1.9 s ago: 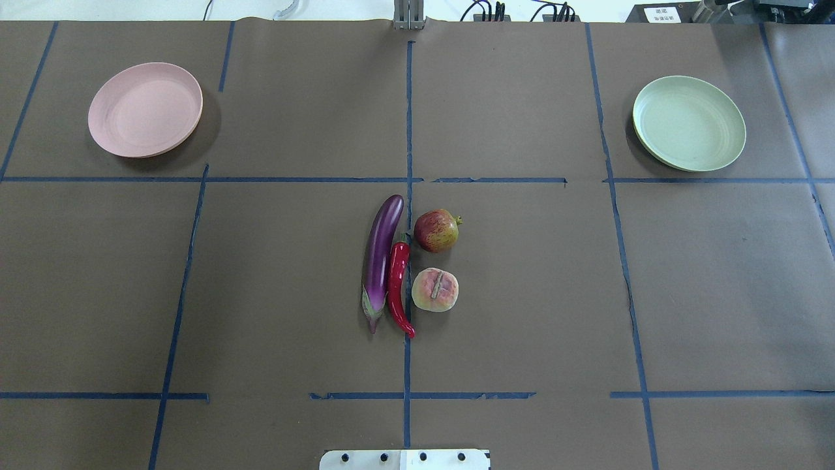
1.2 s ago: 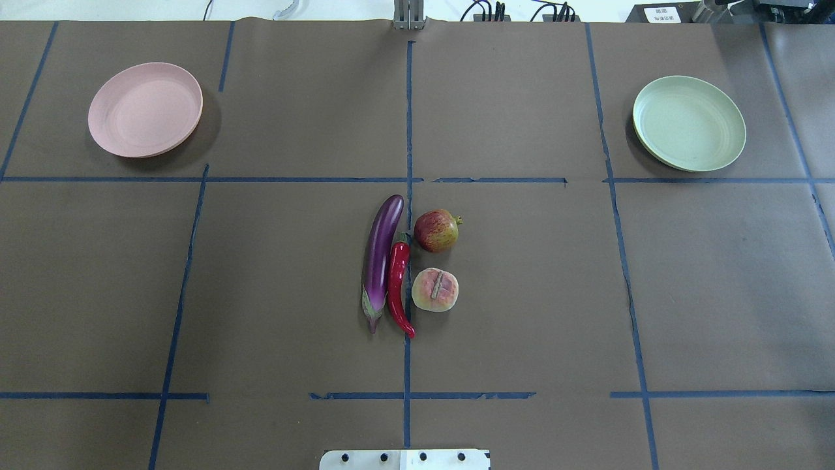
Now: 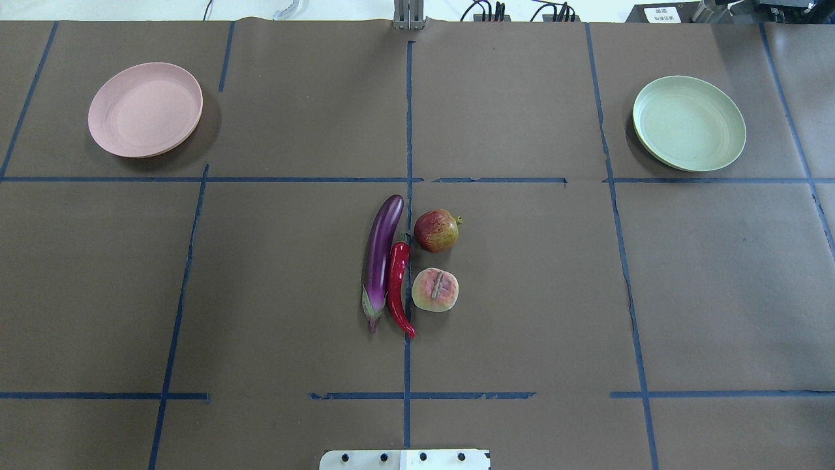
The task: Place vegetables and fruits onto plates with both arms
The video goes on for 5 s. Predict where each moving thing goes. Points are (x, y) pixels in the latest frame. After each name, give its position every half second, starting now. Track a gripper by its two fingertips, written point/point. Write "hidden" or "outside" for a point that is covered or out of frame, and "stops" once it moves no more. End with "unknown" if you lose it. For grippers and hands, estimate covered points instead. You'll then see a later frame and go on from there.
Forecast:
red-green pomegranate: (437, 231) (437, 231) (437, 231) (437, 231) (437, 231) (437, 231) (437, 231) (437, 231) (434, 231) (448, 210) (595, 125)
robot's right gripper: outside (795, 210)/outside (645, 192)/(695, 215) (513, 216)/(563, 240) (458, 206)/(502, 236) (438, 199)/(476, 233) (425, 201)/(460, 235) (421, 214)/(455, 247) (423, 217)/(450, 244) (461, 169)/(490, 197) (586, 99)/(623, 120)

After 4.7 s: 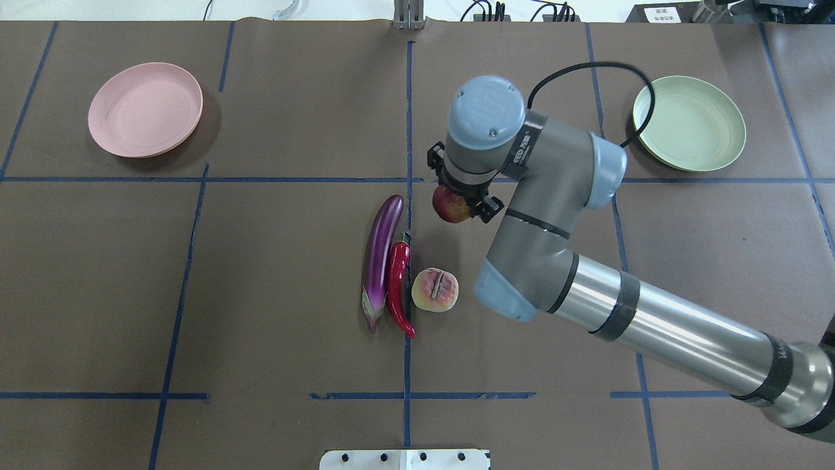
red-green pomegranate: (454, 202) (639, 103) (676, 104) (714, 106) (704, 124) (688, 138) (683, 139) stops
purple eggplant: (380, 260) (380, 260) (380, 260) (380, 260) (380, 260) (380, 260) (380, 260) (355, 232) (276, 141) (221, 119) (172, 111)
robot's left gripper: outside outside (80, 200)/(124, 204) (258, 224)/(306, 228) (324, 223)/(371, 226) (355, 212)/(399, 216) (370, 223)/(407, 227) (366, 191)/(385, 192) (279, 105)/(297, 105) (158, 61)/(176, 59) (121, 62)/(145, 60)
robot's right gripper: (494, 142)/(525, 169) (628, 92)/(668, 108) (692, 91)/(731, 101) (699, 99)/(741, 109) (706, 83)/(751, 96) (713, 84)/(758, 99) (712, 91)/(756, 108) (718, 98)/(763, 115) (695, 118)/(740, 143) (580, 196)/(627, 227) (478, 257)/(527, 288)

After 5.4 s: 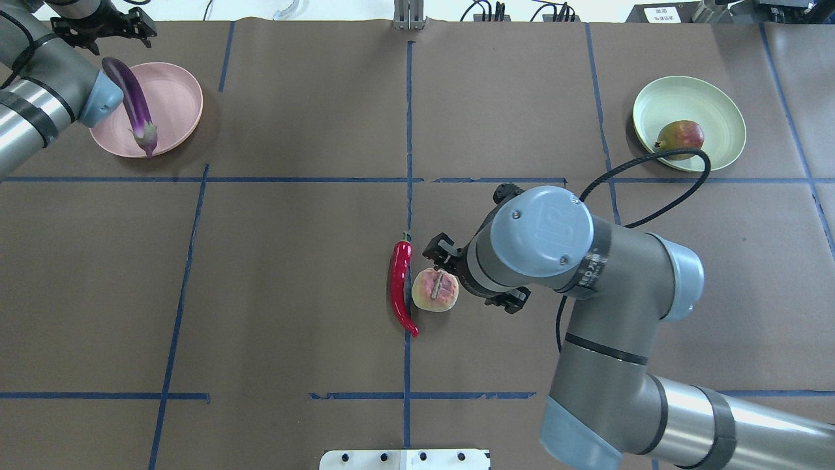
pale pink peach: (434, 290) (434, 290) (434, 290) (437, 288) (454, 240) (581, 122) (649, 98) (691, 92) hidden hidden (727, 125)
red chili pepper: (399, 287) (399, 287) (399, 287) (399, 287) (399, 287) (399, 287) (399, 287) (399, 287) (402, 287) (405, 286) (378, 235)
robot's left gripper: (102, 53)/(148, 47) (104, 38)/(152, 30) (107, 34)/(155, 26) (124, 36)/(171, 25) (247, 120)/(290, 105) (334, 213)/(376, 195) (358, 241)/(402, 225) (361, 255)/(406, 240) (374, 273)/(419, 262) (388, 274)/(406, 271) (379, 233)/(394, 230)
robot's right gripper: (434, 267)/(480, 299) (414, 261)/(456, 292) (416, 275)/(457, 304) (418, 280)/(453, 306) (448, 212)/(482, 241) (567, 107)/(605, 129) (641, 83)/(678, 97) (671, 89)/(708, 101) (674, 91)/(719, 104) (672, 89)/(718, 102) (668, 78)/(713, 96)

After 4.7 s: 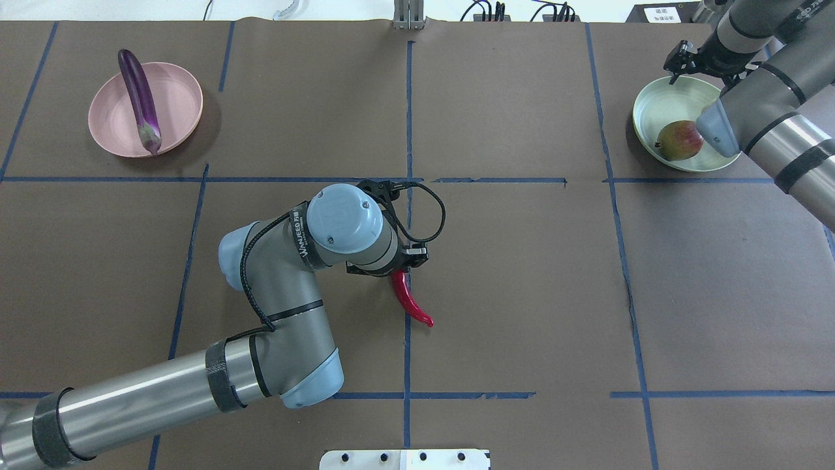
red chili pepper: (406, 286) (355, 211) (236, 135) (161, 110) (155, 94) (163, 91) (172, 87) stops
robot's left gripper: (391, 271)/(406, 269) (352, 204)/(367, 200) (230, 123)/(245, 122) (148, 95)/(163, 94) (146, 80)/(162, 78) (129, 74)/(169, 69) (56, 93)/(101, 89) outside outside outside outside
robot's right gripper: (668, 85)/(714, 98) (683, 80)/(728, 100) (761, 128)/(806, 149) (825, 203)/outside outside outside outside outside outside outside outside

